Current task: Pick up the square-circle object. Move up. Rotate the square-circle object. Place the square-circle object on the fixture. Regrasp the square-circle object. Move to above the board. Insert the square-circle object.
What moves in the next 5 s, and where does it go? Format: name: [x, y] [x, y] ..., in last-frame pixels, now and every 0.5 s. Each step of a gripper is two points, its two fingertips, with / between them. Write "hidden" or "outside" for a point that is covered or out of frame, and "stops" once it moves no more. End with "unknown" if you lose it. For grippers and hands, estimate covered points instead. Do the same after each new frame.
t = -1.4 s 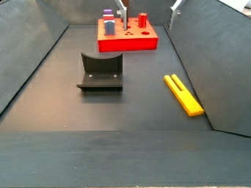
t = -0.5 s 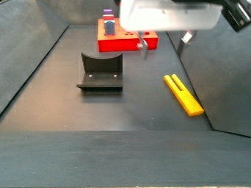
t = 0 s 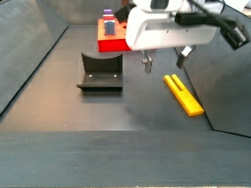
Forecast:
yellow two-pronged square-circle peg: [184, 96] [183, 97] [182, 97] [181, 97] [180, 96] [179, 93] [183, 83] [175, 75] [168, 74] [158, 74] [151, 71]
gripper: [149, 72]/[177, 68] [157, 83]/[182, 79] [158, 90]/[182, 85] [165, 89]/[176, 87] [165, 87]/[175, 85] [163, 86]/[174, 84] [165, 75]/[177, 73] [154, 64]/[167, 62] [155, 63]/[169, 64] [155, 62]/[169, 65] [156, 61]/[168, 66]

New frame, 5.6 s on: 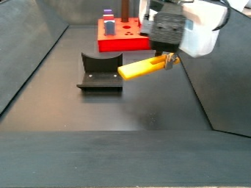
yellow two-pronged square-circle peg: [147, 67] [147, 64] [148, 60] [150, 58] [153, 57] [157, 55] [160, 54] [159, 64] [157, 76] [156, 79] [155, 80]
gripper: [158, 60]/[166, 67] [160, 60]/[164, 67] [162, 60]/[162, 67] [165, 60]/[159, 67] [167, 61]/[157, 66] [168, 62]/[155, 64] [169, 63]/[154, 63] [167, 73]/[154, 73] [164, 85]/[152, 85] [171, 85]/[143, 85] [174, 70]/[144, 70]

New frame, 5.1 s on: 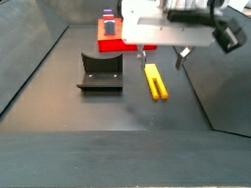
gripper: [175, 67]/[145, 67] [177, 59]/[148, 62] [173, 58]/[150, 67] [169, 56]/[155, 69] [164, 55]/[160, 71] [159, 55]/[166, 72] [154, 55]/[172, 71] [150, 56]/[176, 70] [147, 58]/[178, 67] [146, 60]/[179, 65] [147, 63]/[178, 65]

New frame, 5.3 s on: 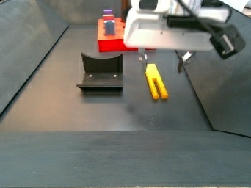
yellow two-pronged square-circle peg: [155, 80] [155, 80] [157, 79] [159, 65] [162, 50] [165, 31] [156, 8] hidden hidden [114, 4] [107, 12]
gripper: [146, 71]/[177, 72] [145, 83]/[173, 85] [151, 87]/[163, 88] [153, 75]/[166, 76] [154, 60]/[169, 61] [158, 41]/[174, 42] [150, 17]/[167, 19] outside/[146, 2] outside [107, 9]/[123, 11] [97, 24]/[114, 24]

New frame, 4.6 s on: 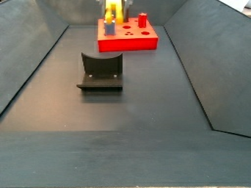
yellow two-pronged square-circle peg: [114, 4] [105, 14] [101, 18] [102, 42] [102, 54] hidden [102, 60] stops
gripper: [106, 14]/[121, 16] [96, 24]/[112, 24] [92, 24]/[108, 24] [95, 48]/[109, 48] [95, 69]/[108, 69] [90, 75]/[113, 75] [84, 62]/[113, 62] [81, 43]/[114, 44] [98, 45]/[130, 45] [117, 45]/[148, 46] [127, 41]/[154, 46]

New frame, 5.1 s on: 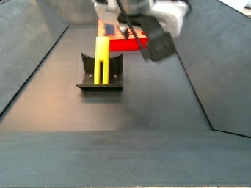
yellow two-pronged square-circle peg: [102, 60] [102, 60] [102, 60] [102, 60] [102, 60] [102, 60] [102, 60] [102, 60] [102, 60] [101, 56] [96, 40]
gripper: [128, 39]/[154, 45] [131, 37]/[151, 44] [133, 38]/[147, 45] [135, 40]/[142, 43] [138, 42]/[141, 41] [133, 42]/[134, 41] [123, 43]/[122, 41] [114, 43]/[111, 41] [107, 43]/[103, 41] [101, 44]/[98, 42] [96, 29]/[93, 26]

